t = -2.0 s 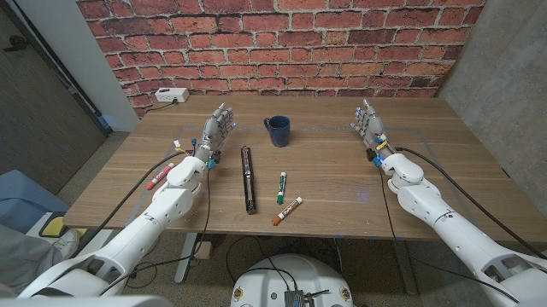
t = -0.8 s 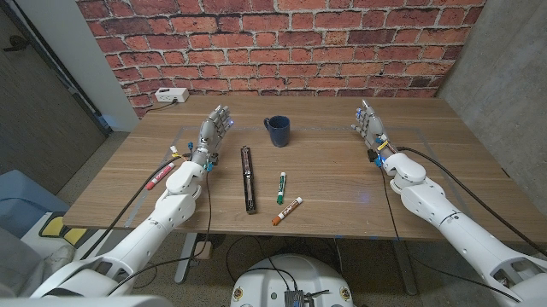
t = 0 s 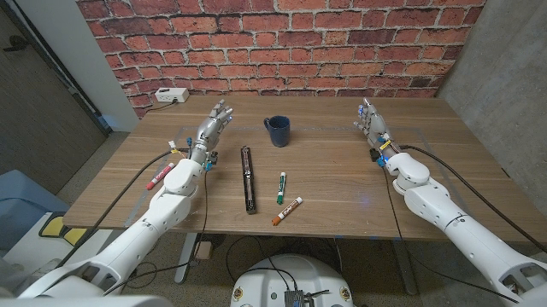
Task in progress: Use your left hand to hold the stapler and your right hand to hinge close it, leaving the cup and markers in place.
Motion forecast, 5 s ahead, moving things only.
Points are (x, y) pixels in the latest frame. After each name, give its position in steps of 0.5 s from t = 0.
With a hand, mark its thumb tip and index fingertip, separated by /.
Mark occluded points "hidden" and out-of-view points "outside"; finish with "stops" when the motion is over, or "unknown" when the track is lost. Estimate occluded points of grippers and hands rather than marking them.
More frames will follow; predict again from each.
left robot hand: (232, 109)/(223, 101) (240, 115)/(231, 102) (239, 117)/(229, 103) (239, 118)/(230, 105) (239, 123)/(230, 107) (240, 126)/(231, 108) (241, 128)/(234, 108) (243, 130)/(237, 109) (246, 131)/(242, 110) (248, 132)/(245, 111) (249, 134)/(247, 112)
right robot hand: (365, 99)/(361, 107) (369, 97)/(365, 105) (371, 97)/(367, 104) (372, 96)/(368, 103) (373, 96)/(369, 103) (373, 96)/(369, 103) (375, 96)/(370, 103) (376, 95)/(372, 103) (377, 95)/(373, 103) stops

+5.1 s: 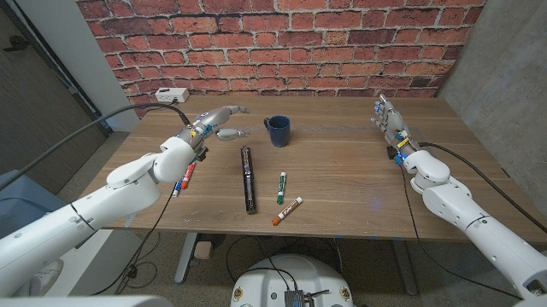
left robot hand: (249, 134)/(248, 112) (245, 136)/(250, 111) (250, 136)/(254, 114) (253, 140)/(259, 118) (251, 142)/(258, 121) (249, 144)/(258, 125) (249, 147)/(260, 129) (248, 150)/(261, 133) (246, 152)/(261, 138) (244, 155)/(260, 142) (243, 157)/(260, 146)

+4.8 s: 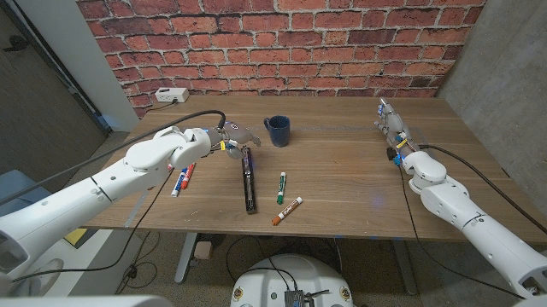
left robot hand: (243, 156)/(260, 145) (242, 158)/(259, 147) (242, 159)/(259, 149) (242, 162)/(260, 152) (242, 162)/(258, 153) (240, 161)/(256, 152) (237, 160)/(255, 151) (238, 162)/(254, 153) (239, 163)/(254, 155) stops

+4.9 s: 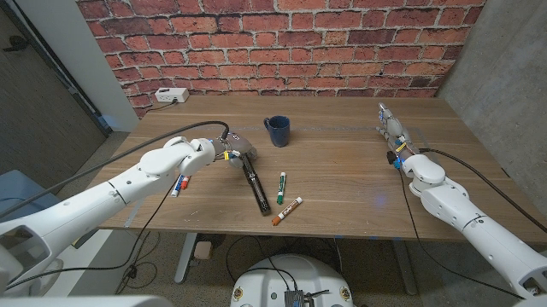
black stapler: (255, 182) (262, 180) (265, 180) (268, 176) (272, 168) (275, 162) (278, 156) (283, 155) (288, 149) (293, 143) (297, 136)
green marker: (281, 188) (294, 186) (306, 184) (312, 183) stops
left robot hand: (242, 165)/(255, 159) (241, 164)/(254, 159) (240, 164)/(253, 160) (239, 162)/(251, 157) (239, 158)/(250, 153) (240, 155)/(249, 150) (244, 154)/(252, 149) (249, 154)/(256, 149) (253, 152)/(260, 146) (258, 148)/(265, 142) (262, 144)/(270, 137)

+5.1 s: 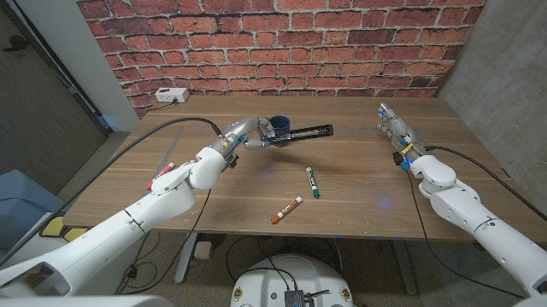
black stapler: (298, 135) (303, 132) (306, 129) (307, 127) (306, 125) (305, 125) (305, 124) (306, 124) (306, 123) (305, 121) (306, 119)
left robot hand: (263, 143)/(271, 136) (269, 142)/(275, 135) (272, 141)/(278, 133) (273, 140)/(279, 132) stops
right robot hand: (382, 104)/(379, 110) (378, 104)/(376, 111) (374, 105)/(373, 111) (372, 105)/(372, 110) (368, 106)/(369, 107) (362, 110)/(364, 105) (358, 114)/(360, 105) (354, 116)/(357, 106) (349, 123)/(351, 106) (342, 129)/(344, 107) (336, 132)/(337, 107)

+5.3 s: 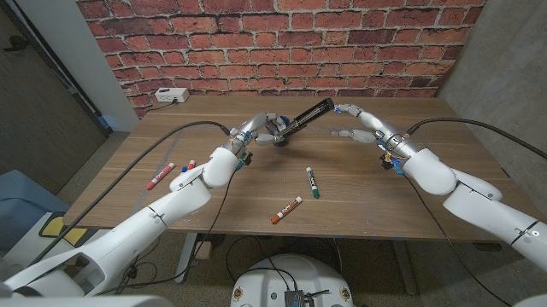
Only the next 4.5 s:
black stapler: (306, 119) (308, 119) (312, 120) (316, 120) (317, 121) (318, 121) (320, 122) (322, 123) stops
left robot hand: (277, 139)/(282, 130) (280, 138)/(285, 130) (283, 137)/(288, 129) (286, 137)/(291, 129) (288, 137)/(293, 129) (288, 137)/(294, 129) (289, 138)/(295, 130) stops
right robot hand: (332, 132)/(334, 107) (324, 134)/(324, 108) (318, 135)/(315, 108) (317, 134)/(312, 108) (317, 135)/(310, 110) (316, 136)/(309, 112) (315, 137)/(308, 114) (314, 137)/(306, 115) (313, 137)/(305, 117) (312, 139)/(304, 119)

